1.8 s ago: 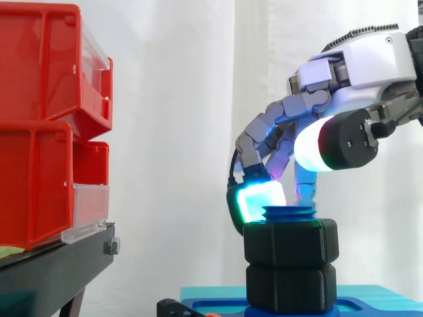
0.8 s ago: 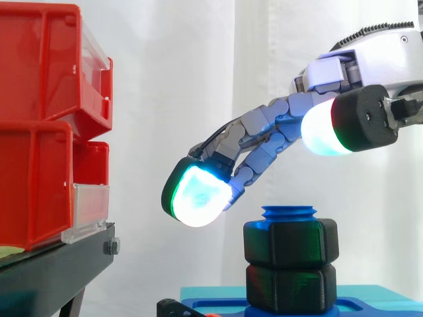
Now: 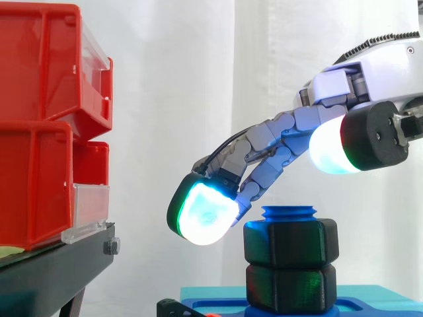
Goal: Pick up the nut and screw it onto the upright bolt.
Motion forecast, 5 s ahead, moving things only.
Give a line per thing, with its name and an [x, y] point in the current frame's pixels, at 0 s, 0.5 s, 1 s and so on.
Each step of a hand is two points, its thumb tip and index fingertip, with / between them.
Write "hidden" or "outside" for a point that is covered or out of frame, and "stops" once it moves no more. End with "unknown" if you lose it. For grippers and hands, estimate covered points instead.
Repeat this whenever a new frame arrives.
five-fingered robot hand: [313, 149]/[204, 240] [316, 158]/[211, 246] [321, 172]/[228, 254] [324, 180]/[246, 256] [326, 188]/[264, 259] [329, 197]/[282, 261] [319, 155]/[287, 225] [314, 144]/[277, 217] [313, 154]/[256, 230] [311, 163]/[235, 242] [310, 168]/[234, 248]

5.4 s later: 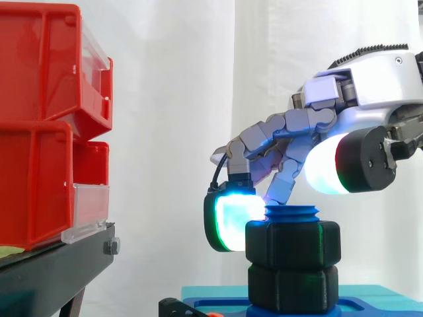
five-fingered robot hand: [309, 169]/[245, 248] [313, 181]/[254, 254] [316, 174]/[282, 240] [315, 176]/[268, 255] [314, 175]/[252, 254] [319, 173]/[251, 255] [322, 181]/[246, 260] [323, 186]/[233, 260] [320, 176]/[226, 248] [341, 126]/[249, 201] [373, 60]/[291, 140]

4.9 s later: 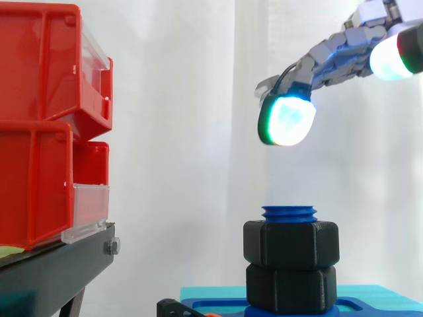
five-fingered robot hand: [373, 63]/[288, 141] [375, 49]/[305, 136] [354, 57]/[300, 155] [349, 53]/[300, 157] stops

